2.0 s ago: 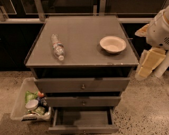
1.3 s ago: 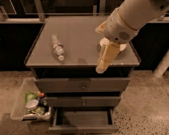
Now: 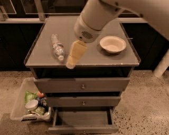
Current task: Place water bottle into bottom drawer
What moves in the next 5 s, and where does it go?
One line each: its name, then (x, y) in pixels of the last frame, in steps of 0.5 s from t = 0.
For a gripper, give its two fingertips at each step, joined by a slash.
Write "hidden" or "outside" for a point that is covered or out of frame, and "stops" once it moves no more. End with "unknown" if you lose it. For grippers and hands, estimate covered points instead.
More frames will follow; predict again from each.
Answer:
robot gripper: (69, 67)/(76, 28) (62, 64)/(71, 28) (55, 64)/(66, 28) (48, 64)/(61, 30) (39, 64)/(52, 31) (43, 60)/(54, 29) (44, 58)/(55, 28) (46, 56)/(57, 27) (48, 57)/(59, 30) (49, 58)/(60, 32) (50, 59)/(60, 35)

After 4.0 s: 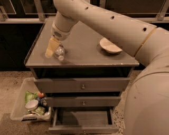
clear plastic water bottle: (58, 47) (58, 47) (58, 47) (56, 47) (52, 45) (52, 45) (56, 44) (62, 44) (75, 50) (90, 58) (97, 61)
robot gripper: (48, 57)/(59, 30) (49, 58)/(60, 32) (50, 59)/(60, 35) (51, 58)/(60, 39) (53, 55)/(58, 45) (54, 54)/(59, 44) (58, 53)/(63, 43) (64, 55)/(69, 45) (75, 62)/(83, 51) (88, 71)/(98, 59) (94, 73)/(105, 61)

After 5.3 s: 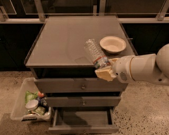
clear plastic water bottle: (100, 60) (101, 72) (101, 96) (101, 98) (99, 106) (97, 112) (95, 115) (95, 117) (95, 119) (95, 121) (95, 123)
robot gripper: (96, 72)/(107, 60) (97, 84)/(109, 73) (100, 108)/(110, 97) (99, 110)/(109, 100) (97, 117)/(106, 108) (95, 122)/(103, 115) (94, 124)/(101, 119) (93, 125)/(101, 121) (93, 126)/(100, 122) (94, 127)/(100, 124) (94, 128)/(100, 126)

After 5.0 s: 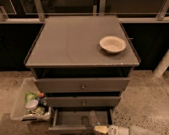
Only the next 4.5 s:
clear plastic water bottle: (95, 123) (96, 120) (97, 116) (100, 115) (101, 114) (101, 114) (99, 115) (98, 116) stops
robot gripper: (94, 128)/(100, 126) (95, 124)/(100, 122) (96, 118)/(101, 117) (97, 116)/(103, 114) (98, 115)/(104, 113) (98, 116)/(104, 113) (96, 117)/(102, 114) (95, 117)/(101, 115) (94, 116)/(102, 114) (93, 116)/(102, 114)

